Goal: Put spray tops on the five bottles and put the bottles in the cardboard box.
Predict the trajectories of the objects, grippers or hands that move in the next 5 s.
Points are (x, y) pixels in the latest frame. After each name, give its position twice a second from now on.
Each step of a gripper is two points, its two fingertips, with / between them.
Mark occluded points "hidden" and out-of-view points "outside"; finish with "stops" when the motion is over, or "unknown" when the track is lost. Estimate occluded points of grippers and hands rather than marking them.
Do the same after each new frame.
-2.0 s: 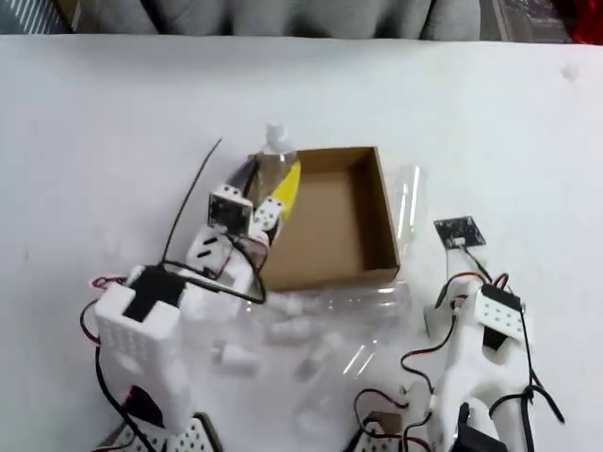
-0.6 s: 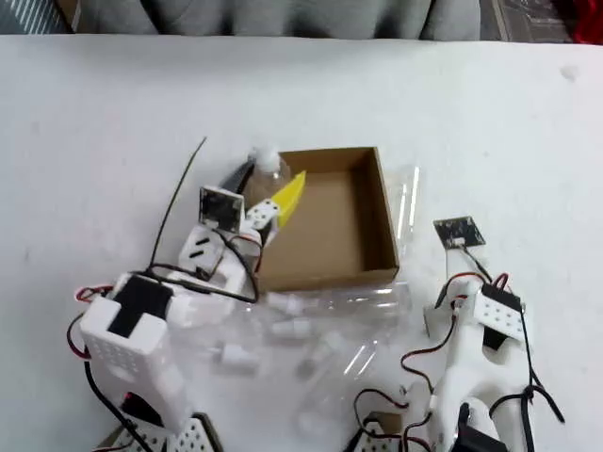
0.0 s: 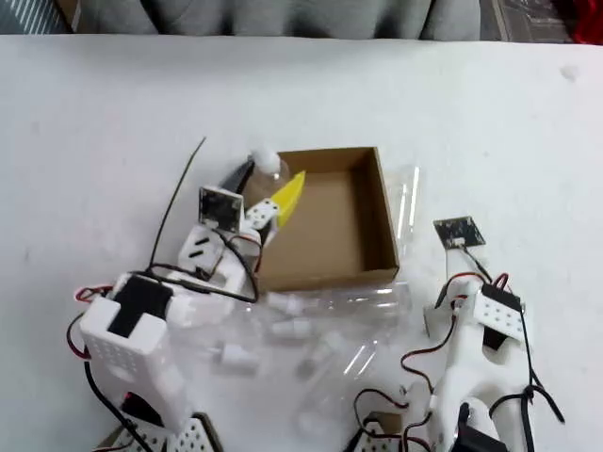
left gripper: (254, 157)/(305, 170) (253, 154)/(304, 167) (250, 165)/(300, 177) (250, 183)/(294, 197) (250, 202)/(288, 216) (252, 224)/(285, 237) (252, 225)/(283, 238) (252, 225)/(280, 237) (251, 224)/(277, 235) (251, 223)/(274, 233) (249, 223)/(269, 230)

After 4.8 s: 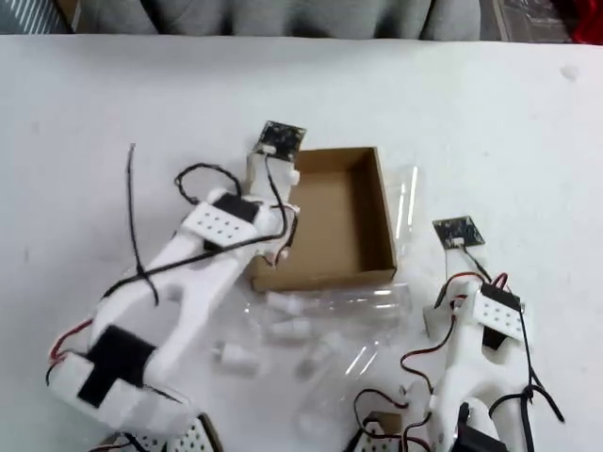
left gripper: (250, 223)/(269, 232) (248, 222)/(269, 228) (242, 212)/(270, 219) (199, 215)/(237, 221) (161, 253)/(195, 257) (134, 278)/(165, 278) (113, 283)/(138, 283) (82, 273)/(99, 264) (72, 274)/(89, 261) stops
right gripper: (443, 325)/(463, 322) (443, 325)/(463, 322) (441, 324)/(461, 321) (441, 324)/(461, 321) (441, 324)/(461, 321) (441, 324)/(461, 321) (441, 324)/(461, 321) (446, 314)/(465, 310) (406, 248)/(425, 241) (315, 243)/(331, 232) (307, 248)/(324, 239)

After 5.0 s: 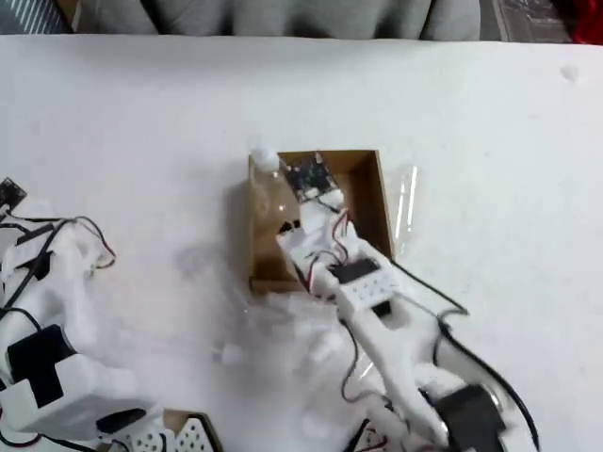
clear bottle with white spray top: (269, 186) (269, 186) (269, 181) (269, 179) (269, 172) (269, 165) stops
right gripper: (307, 248)/(324, 239) (298, 234)/(315, 227) (291, 227)/(309, 221) (290, 224)/(308, 220) (287, 218)/(307, 214) (284, 212)/(306, 209) (287, 213)/(310, 210) (307, 220)/(328, 217) (338, 235)/(359, 230) (401, 271)/(421, 268) (445, 311)/(464, 311)

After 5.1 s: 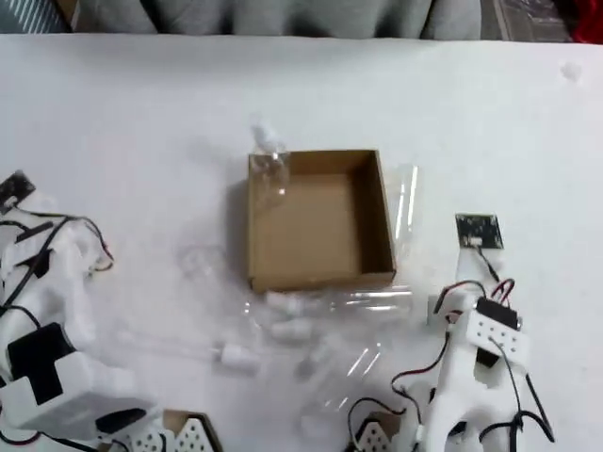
clear plastic bottle: (220, 289) (220, 289) (220, 289) (220, 289) (220, 289) (220, 289) (220, 289) (220, 289) (220, 289) (210, 285) (188, 277)
left gripper: (72, 273)/(91, 263) (86, 258)/(117, 260) (110, 229)/(139, 252) (161, 257)/(175, 293) (183, 291)/(183, 328) (194, 304)/(187, 342) (208, 305)/(197, 344) (211, 300)/(201, 343) (216, 293)/(205, 338) (197, 287)/(190, 335) (159, 280)/(157, 330)

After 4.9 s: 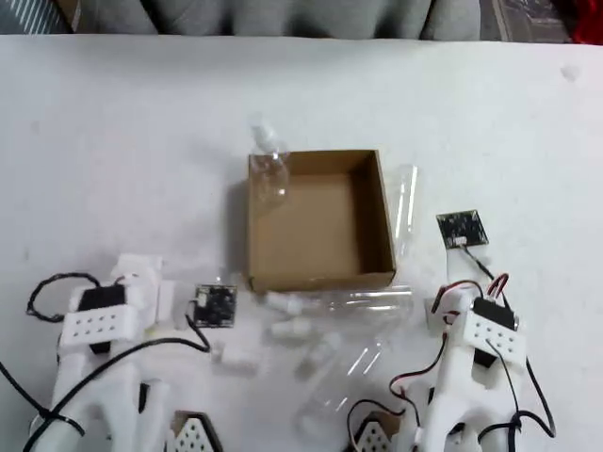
clear plastic bottle: (188, 278) (187, 276) (186, 275) (187, 272) (188, 265) (187, 262) (156, 235) (136, 220) (128, 216) (122, 215) (116, 214)
left gripper: (156, 282)/(154, 331) (171, 272)/(171, 324) (184, 261)/(187, 313) (190, 248)/(196, 298) (190, 241)/(199, 287) (188, 242)/(200, 282) (144, 217)/(177, 230) (117, 206)/(156, 207) (108, 205)/(148, 203) (102, 205)/(142, 202) (96, 204)/(136, 201)
right gripper: (442, 319)/(462, 316) (442, 319)/(462, 316) (442, 319)/(462, 316) (442, 319)/(462, 316) (442, 319)/(462, 316) (442, 319)/(462, 316) (442, 319)/(462, 316) (442, 319)/(462, 316) (386, 335)/(403, 323) (317, 355)/(330, 332) (248, 375)/(256, 341)

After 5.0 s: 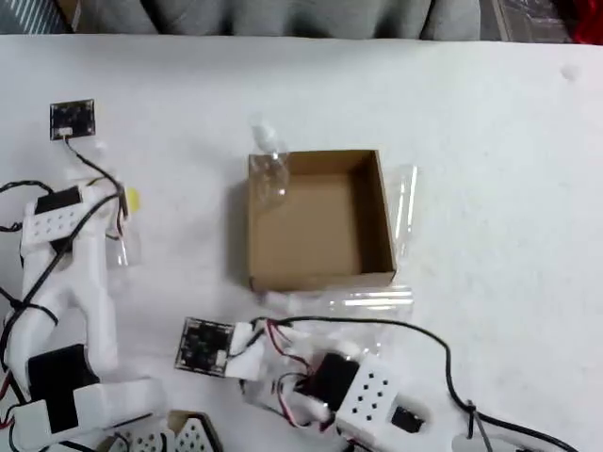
white spray top with tube: (213, 353) (213, 353) (213, 353) (236, 334) (347, 333) (446, 327) (492, 307) (499, 294) stops
right gripper: (248, 375)/(256, 341) (248, 375)/(256, 342) (238, 367)/(243, 347) (262, 347)/(265, 328) (373, 345)/(376, 326) (473, 340)/(476, 320) (519, 322)/(524, 302) (529, 312)/(538, 287) (544, 307)/(565, 292) (555, 309)/(580, 307) (558, 304)/(582, 311)

